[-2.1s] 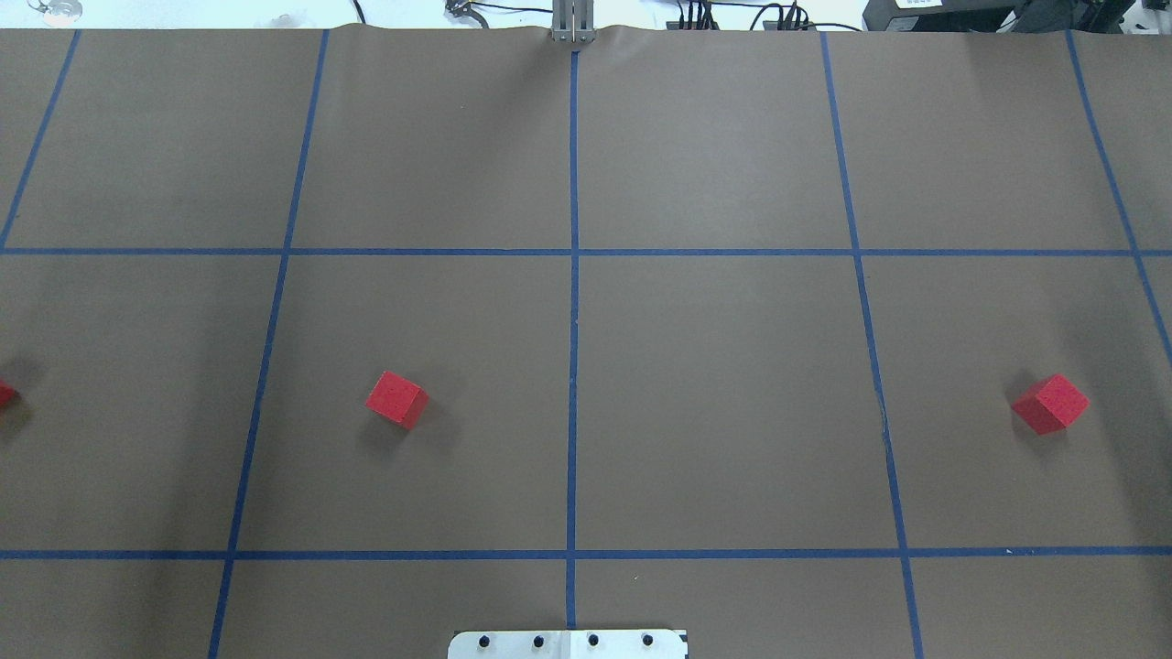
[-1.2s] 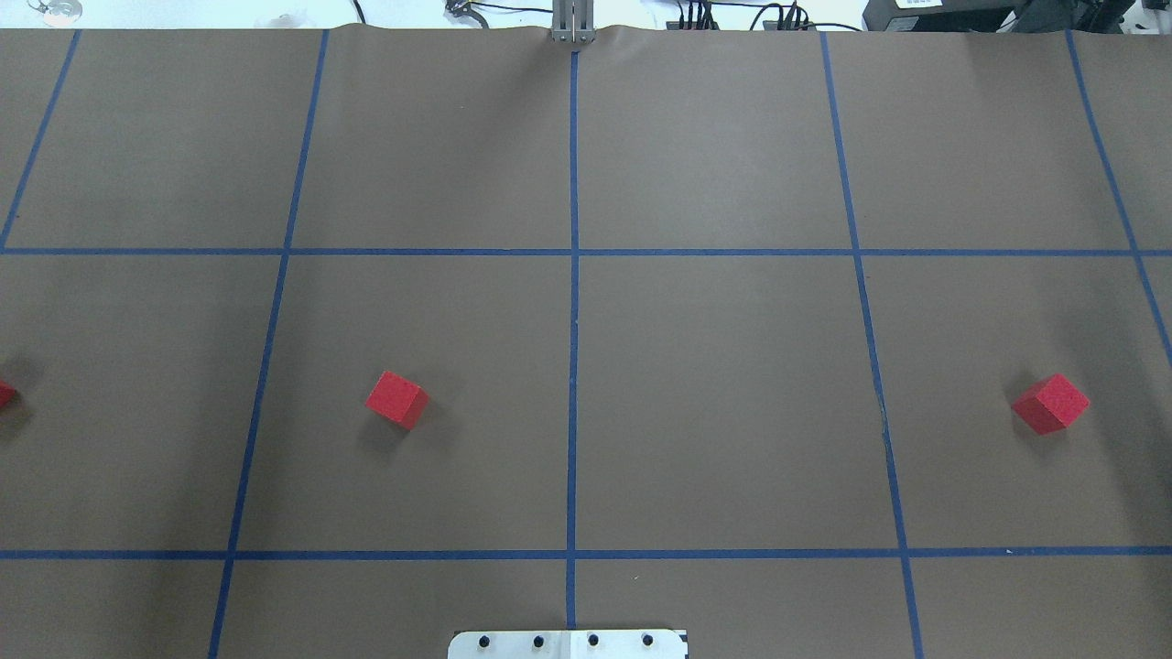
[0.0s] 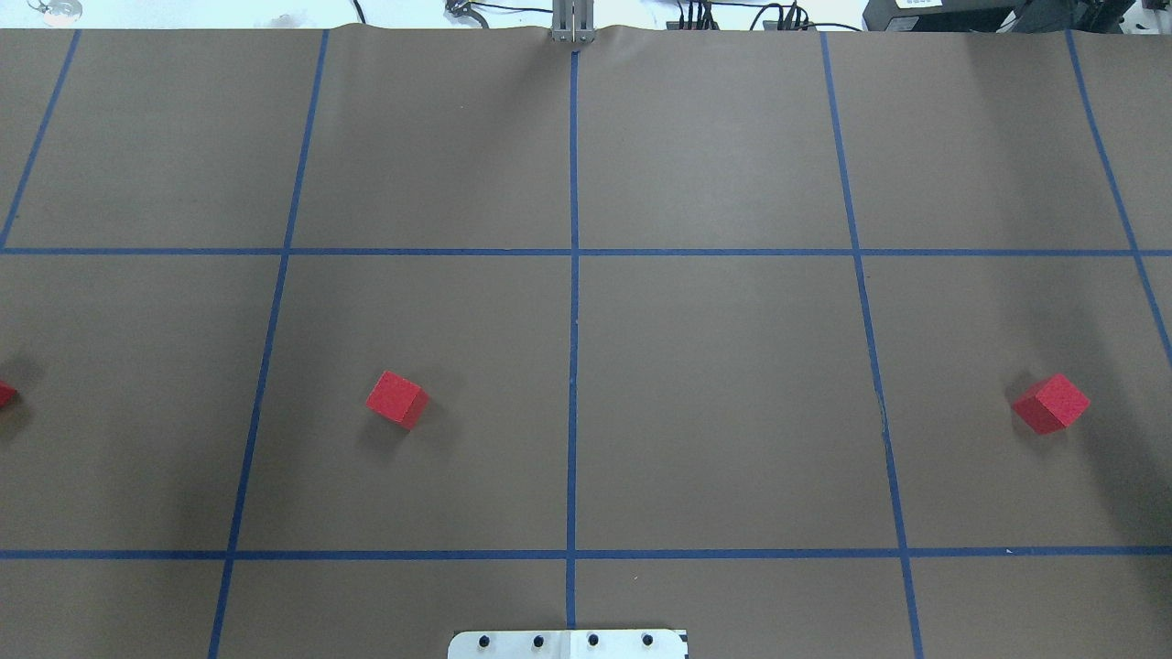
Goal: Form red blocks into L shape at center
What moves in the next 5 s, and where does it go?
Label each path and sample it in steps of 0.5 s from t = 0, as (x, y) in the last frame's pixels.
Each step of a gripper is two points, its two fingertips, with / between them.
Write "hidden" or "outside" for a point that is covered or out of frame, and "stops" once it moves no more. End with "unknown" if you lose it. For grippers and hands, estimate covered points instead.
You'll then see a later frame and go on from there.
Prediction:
red cube: (1049, 405) (1049, 405) (1049, 405) (1049, 405) (1049, 405) (1049, 405) (1048, 405) (929, 371) (802, 336) (677, 339) (589, 384)
robot's right gripper: outside (1169, 300)/outside (1093, 355)/(1136, 320) (1054, 398)/(1099, 362) (1055, 419)/(1101, 382) (1046, 429)/(1089, 392) (1046, 431)/(1077, 405) (1014, 399)/(1040, 377) (850, 323)/(885, 311) (641, 343)/(684, 340) (565, 400)/(608, 400)

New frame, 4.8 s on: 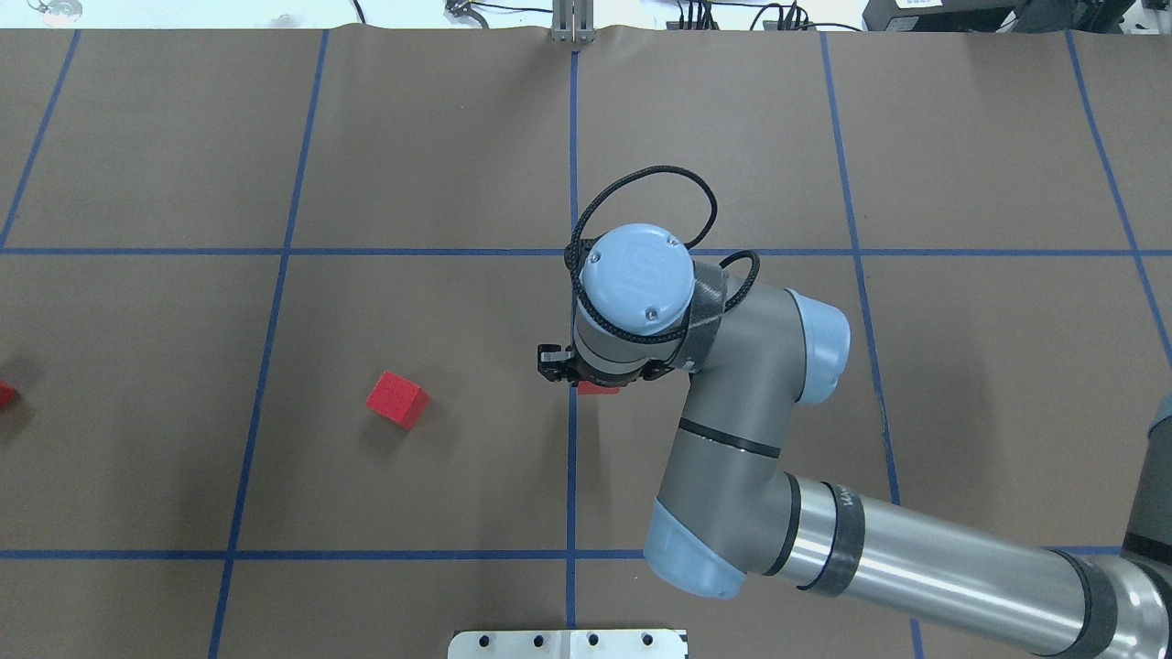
red cube: (597, 372) (578, 402) stops
robot's left gripper: outside outside outside outside outside outside outside (132, 212)/(188, 234) (295, 297)/(350, 321) (360, 351)/(421, 376) (370, 383)/(430, 411)
robot's right gripper: (577, 380)/(621, 379) (557, 418)/(600, 418) (549, 420)/(591, 420) (549, 420)/(591, 420) (534, 419)/(601, 418) (528, 377)/(604, 377) (637, 251)/(713, 249) (827, 202)/(897, 186) (1019, 222)/(1082, 195) (1108, 260)/(1169, 231) (1109, 260)/(1170, 231)

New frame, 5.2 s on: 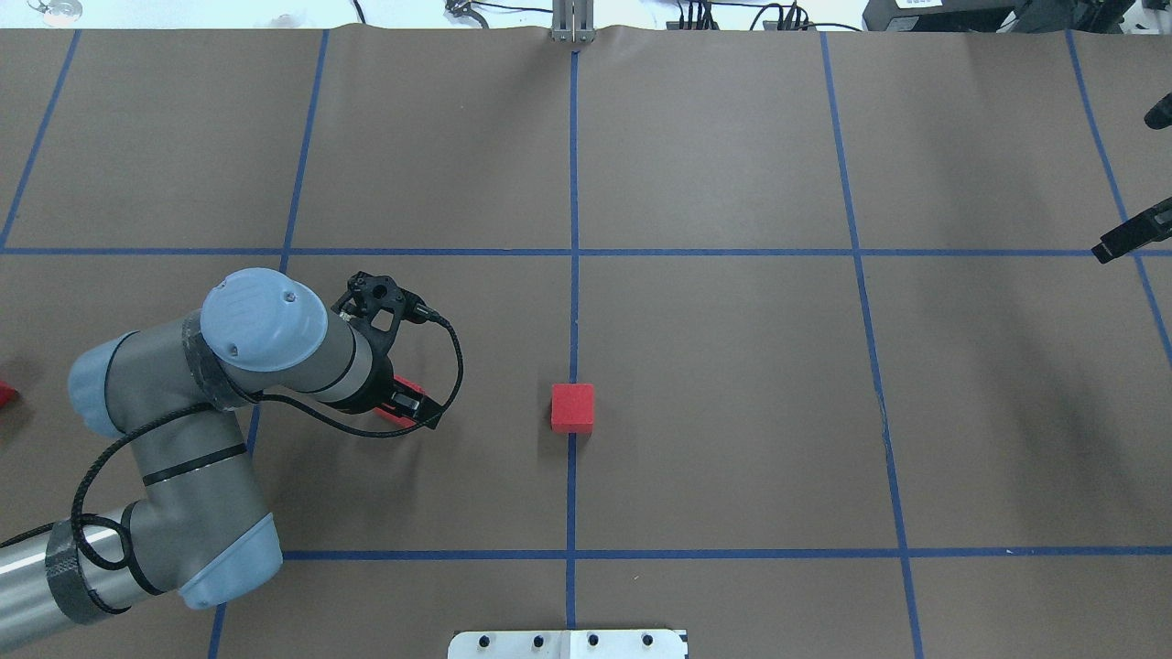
red cube: (397, 399) (404, 403) (413, 399) (465, 375) (528, 351) (550, 341) (573, 331) (578, 333) (575, 341) stops
robot's left gripper: (372, 393)/(431, 421) (379, 402)/(432, 428) (395, 407)/(430, 423) (444, 389)/(483, 397) (531, 349)/(574, 350) (565, 328)/(607, 327) (564, 336)/(605, 335) (565, 349)/(605, 348) (560, 353)/(600, 352) stops

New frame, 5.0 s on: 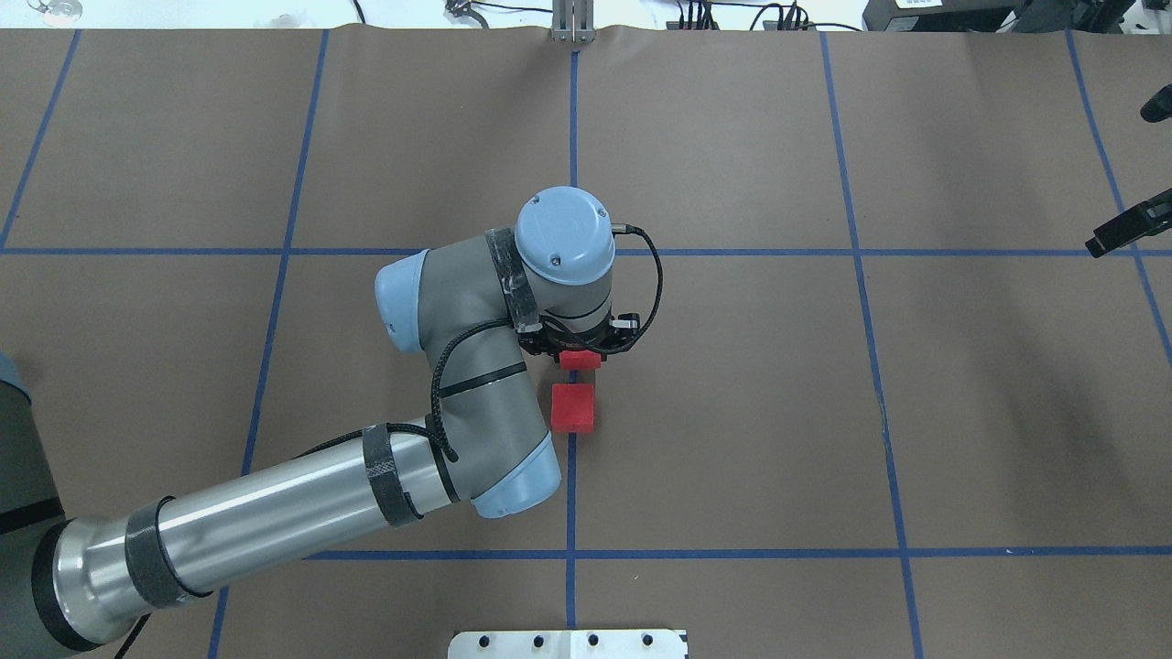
red cube: (579, 348) (572, 358) (566, 367) (569, 371) stops
robot's left gripper: (565, 360)/(605, 359) (558, 372)/(598, 372) (548, 385)/(588, 385) (552, 391)/(592, 391) (556, 391)/(596, 390) (557, 393)/(598, 391) (558, 393)/(599, 392) (551, 393)/(604, 391) (544, 382)/(613, 380) (511, 338)/(585, 341) (313, 307)/(380, 326)

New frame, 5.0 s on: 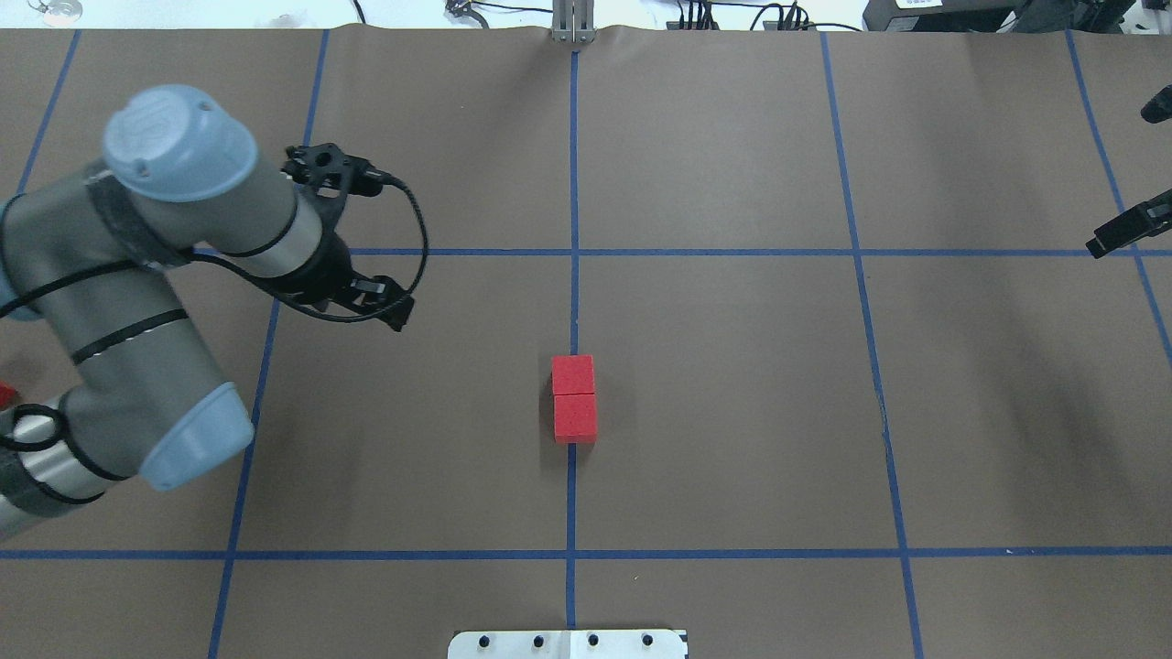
red cube: (2, 394) hidden (2, 394) (2, 394) (2, 394) (2, 394) (3, 393) (6, 388) (41, 351) (131, 277) (220, 231)
robot's left gripper: (331, 308)/(399, 327) (107, 319)/(162, 349) outside/(42, 395) outside outside outside outside outside (16, 346)/(43, 365) (113, 263)/(136, 284) (204, 223)/(226, 245)

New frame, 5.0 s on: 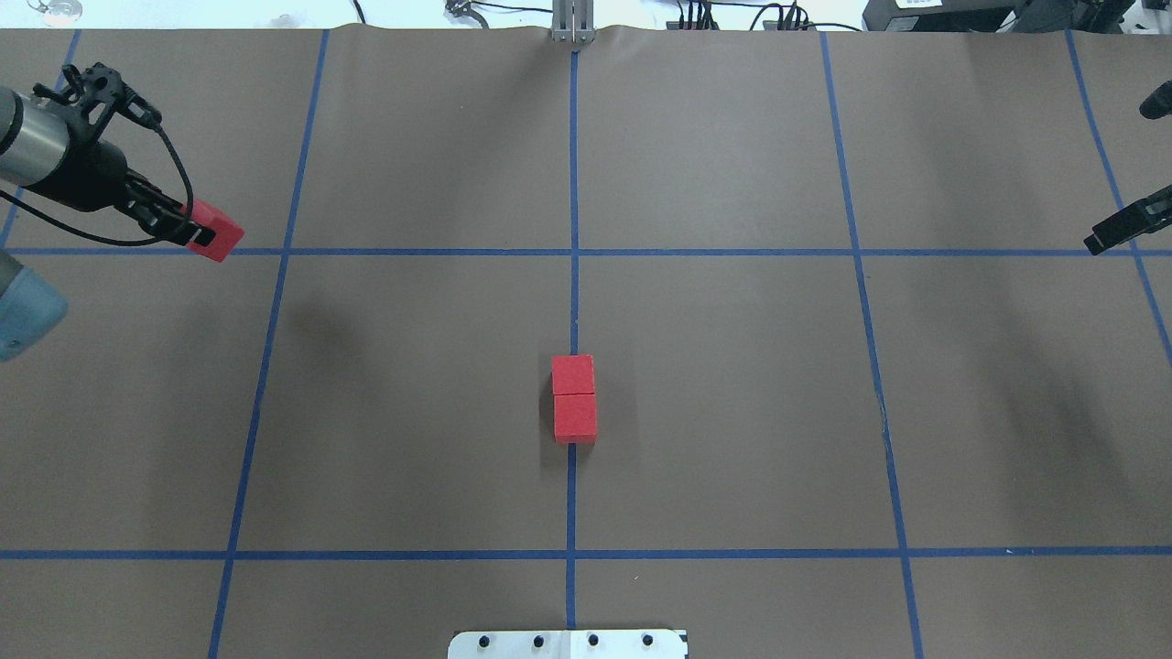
red cube: (212, 231) (309, 234) (326, 204) (326, 193) (318, 200) (367, 278) (442, 307) (489, 328) (507, 361) (517, 373) (522, 377)
robot's left gripper: (196, 224)/(219, 246) (296, 224)/(316, 249) (318, 199)/(338, 228) (307, 163)/(324, 201) (301, 178)/(314, 221) (361, 257)/(365, 299) (444, 285)/(440, 327) (490, 304)/(487, 344) (507, 343)/(507, 382) (519, 350)/(519, 390) (525, 355)/(525, 395)

